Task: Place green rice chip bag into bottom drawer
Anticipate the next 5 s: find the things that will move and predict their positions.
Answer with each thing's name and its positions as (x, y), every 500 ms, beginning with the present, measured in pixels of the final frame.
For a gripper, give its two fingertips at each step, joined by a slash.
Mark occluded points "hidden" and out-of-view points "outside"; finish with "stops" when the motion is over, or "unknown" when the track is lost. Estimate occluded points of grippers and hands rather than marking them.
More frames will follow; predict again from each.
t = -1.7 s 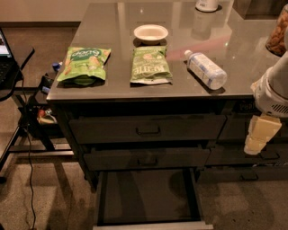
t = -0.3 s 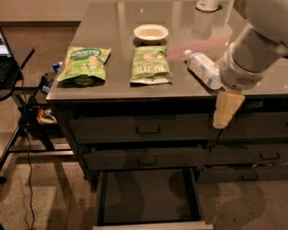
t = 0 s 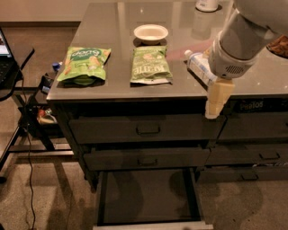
robot gripper with tan fingers: (211, 117)/(205, 54) (203, 110)/(197, 49) (197, 105)/(189, 45) (191, 101)/(182, 41) (185, 96)/(174, 38) (166, 95)/(153, 35) (156, 87)/(145, 30) (145, 78)/(136, 26) (137, 74)/(127, 25) (127, 72)/(117, 24) (111, 69)/(100, 22)

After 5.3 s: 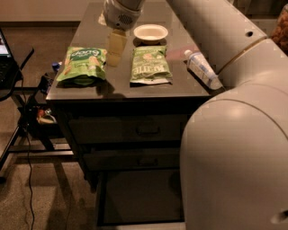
green rice chip bag: (84, 66) (84, 66) (84, 66) (84, 66) (84, 66) (84, 66) (84, 66) (84, 65) (84, 65) (84, 62) (86, 58)
robot gripper with tan fingers: (112, 68)/(100, 21) (104, 72)/(99, 24) (98, 70)/(94, 24) (93, 69)/(90, 24) (84, 69)/(82, 26) (81, 77)/(81, 33) (83, 87)/(86, 43) (83, 86)/(85, 44) (83, 84)/(85, 47) (82, 80)/(85, 52) (83, 71)/(84, 61)

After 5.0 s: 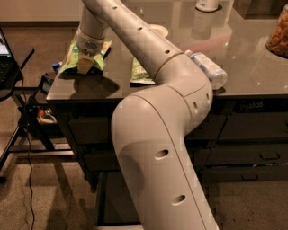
green rice chip bag: (86, 58) (85, 58) (84, 59) (83, 61) (81, 64) (81, 68) (81, 72) (84, 87) (86, 93) (91, 106) (93, 130)
robot gripper with tan fingers: (83, 71)/(84, 61) (82, 71)/(84, 61) (81, 69)/(83, 61) (80, 67)/(81, 60) (77, 69)/(79, 62) (76, 71)/(78, 65) (76, 75)/(78, 69) (76, 91)/(79, 85) (78, 98)/(81, 92) (82, 113)/(85, 106) (82, 134)/(85, 127)

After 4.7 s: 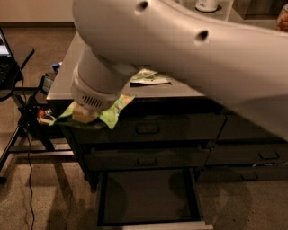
green rice chip bag: (93, 112) (93, 139) (94, 153) (97, 167) (102, 186) (106, 196) (109, 197) (112, 198) (117, 199) (120, 200) (125, 198)
robot gripper with tan fingers: (83, 119)/(86, 113) (82, 141)/(85, 135) (84, 152)/(86, 147) (88, 166)/(91, 161) (95, 184)/(97, 179) (100, 193)/(102, 189) (103, 194)/(105, 189) (108, 194)/(110, 190) (113, 195)/(115, 190) (118, 195)/(119, 191) (123, 194)/(125, 189)

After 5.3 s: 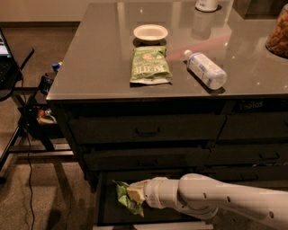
green rice chip bag: (129, 198) (130, 201) (131, 201) (134, 197) (136, 195) (137, 196) (137, 197) (136, 201) (137, 203) (141, 203) (143, 203)
robot gripper with tan fingers: (128, 193)/(129, 189) (130, 196)/(130, 192) (131, 196)/(132, 192) (136, 192)/(137, 188) (139, 190)/(139, 187) (139, 191)/(140, 188) (140, 192)/(140, 189) (141, 195)/(142, 192) (144, 197)/(144, 194) (148, 199)/(148, 196) (149, 200)/(150, 195)

